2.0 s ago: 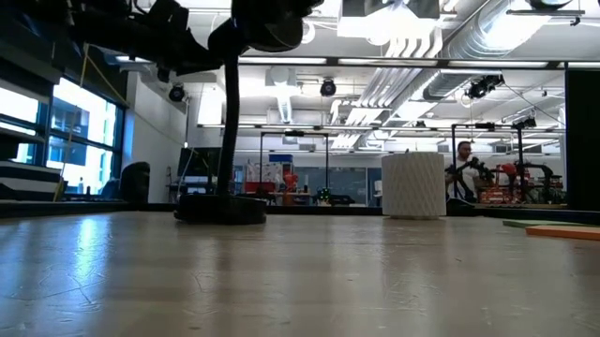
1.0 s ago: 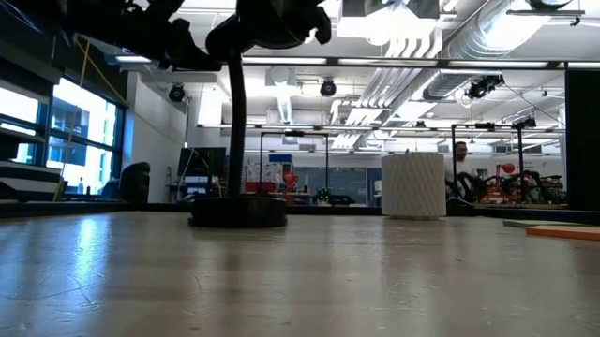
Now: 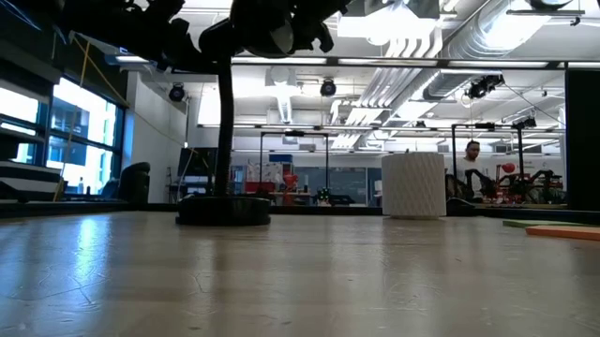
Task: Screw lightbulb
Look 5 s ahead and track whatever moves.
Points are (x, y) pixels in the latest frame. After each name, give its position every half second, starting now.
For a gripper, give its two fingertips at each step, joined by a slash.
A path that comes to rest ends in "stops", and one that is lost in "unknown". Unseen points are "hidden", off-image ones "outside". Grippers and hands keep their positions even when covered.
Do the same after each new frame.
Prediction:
white lightbulb: (278, 32) (315, 4) (330, 16) (329, 8) (328, 4) (327, 2) (328, 2) (328, 3) (328, 3) (325, 5) hidden
robot's left gripper: (219, 71)/(220, 71) (210, 65)/(212, 64) (189, 85)/(191, 80) (211, 51)/(207, 44) outside outside outside outside outside outside outside
robot's right gripper: (249, 35)/(266, 46) outside/(310, 1) (315, 2)/(311, 22) outside/(304, 5) outside outside/(303, 0) outside outside outside outside outside

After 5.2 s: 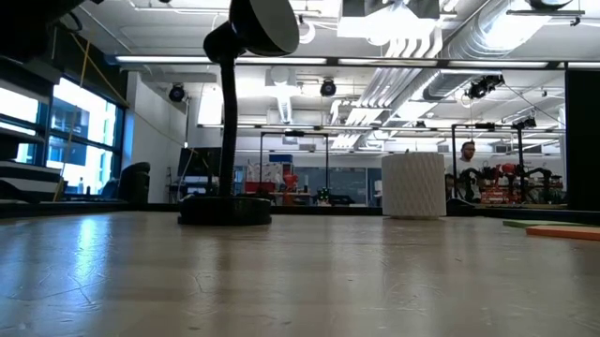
robot's left gripper: outside outside outside outside (210, 59)/(215, 41) (207, 81)/(215, 70) (207, 64)/(212, 56) (215, 47)/(219, 39) (211, 81)/(215, 76) (229, 77)/(231, 72) (232, 65)/(233, 60)
robot's right gripper: outside outside outside outside outside (274, 2)/(282, 4) (266, 19)/(277, 23) outside/(272, 0) (274, 11)/(289, 12) (256, 26)/(271, 21) (256, 23)/(269, 15)

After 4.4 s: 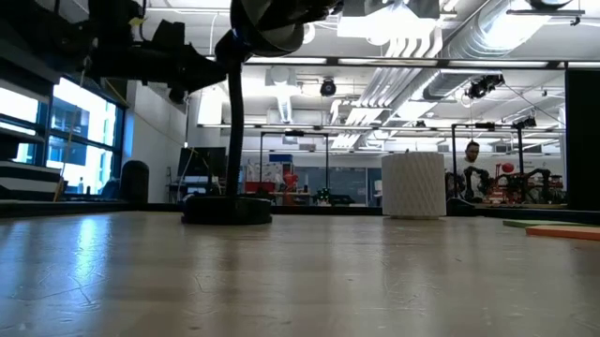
black gooseneck desk lamp: (241, 111) (246, 110) (247, 110) (244, 110) (244, 110) (245, 110) (246, 111) (248, 111) (252, 110) (254, 110) (257, 111)
robot's left gripper: (227, 78)/(229, 73) (232, 66)/(233, 60) (234, 62)/(234, 58) (238, 65)/(239, 63) (238, 71)/(238, 69) (234, 72)/(235, 70) (212, 68)/(213, 62) (217, 58)/(216, 50) (224, 50)/(222, 47) (224, 54)/(222, 52) (225, 55)/(222, 51)
robot's right gripper: (260, 24)/(276, 21) (256, 23)/(269, 14) (253, 19)/(272, 20) (246, 22)/(267, 36) (245, 19)/(268, 40) (250, 26)/(268, 38) (251, 27)/(267, 35) (252, 27)/(269, 36) (249, 21)/(268, 41) (247, 20)/(269, 44) (266, 25)/(285, 35)

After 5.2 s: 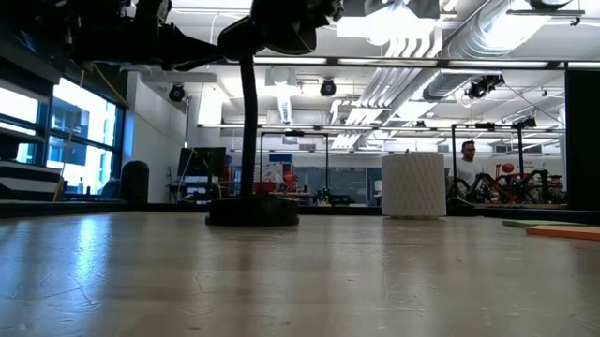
black gooseneck desk lamp: (258, 111) (258, 111) (259, 111) (266, 108) (272, 106) (272, 107) stops
white lightbulb: (286, 14) (285, 12) hidden hidden hidden hidden hidden hidden hidden hidden (322, 3)
robot's left gripper: (225, 56)/(222, 52) (224, 57)/(222, 54) (225, 56)/(223, 52) (226, 50)/(224, 47) (226, 51)/(223, 48) (226, 52)/(223, 49) (226, 50)/(223, 47) (226, 51)/(223, 47) (226, 51)/(223, 47) (216, 36)/(217, 34) outside
robot's right gripper: (269, 29)/(283, 31) (283, 31)/(289, 15) (280, 23)/(288, 7) (265, 10)/(289, 24) (264, 12)/(287, 28) (274, 22)/(290, 19) (282, 19)/(289, 2) (294, 37)/(305, 26) (299, 42)/(310, 35) outside outside/(308, 1)

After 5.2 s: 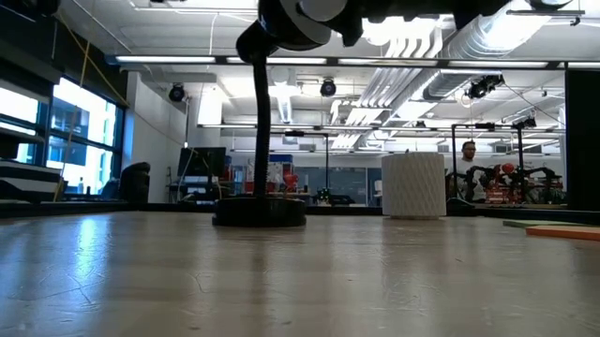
white lightbulb: (322, 3) (310, 3) (304, 5) (304, 4) hidden hidden hidden hidden hidden hidden hidden
robot's right gripper: outside/(296, 7) outside/(285, 2) outside/(281, 9) outside/(281, 4) outside outside outside outside outside outside outside

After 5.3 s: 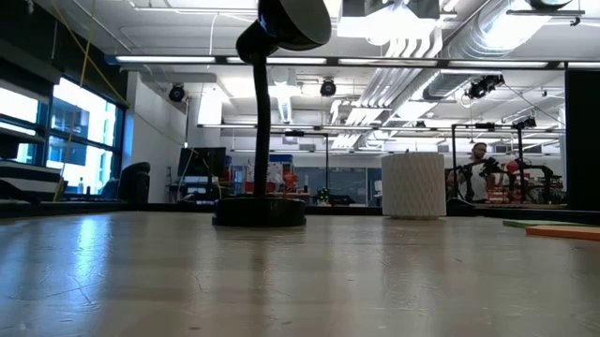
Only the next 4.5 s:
robot's left gripper: outside outside outside outside outside outside (205, 33)/(215, 32) (224, 68)/(232, 65) (249, 55)/(255, 49) (253, 79)/(260, 73)
robot's right gripper: outside outside outside outside outside outside outside outside (300, 7)/(315, 2) (301, 14)/(318, 13)

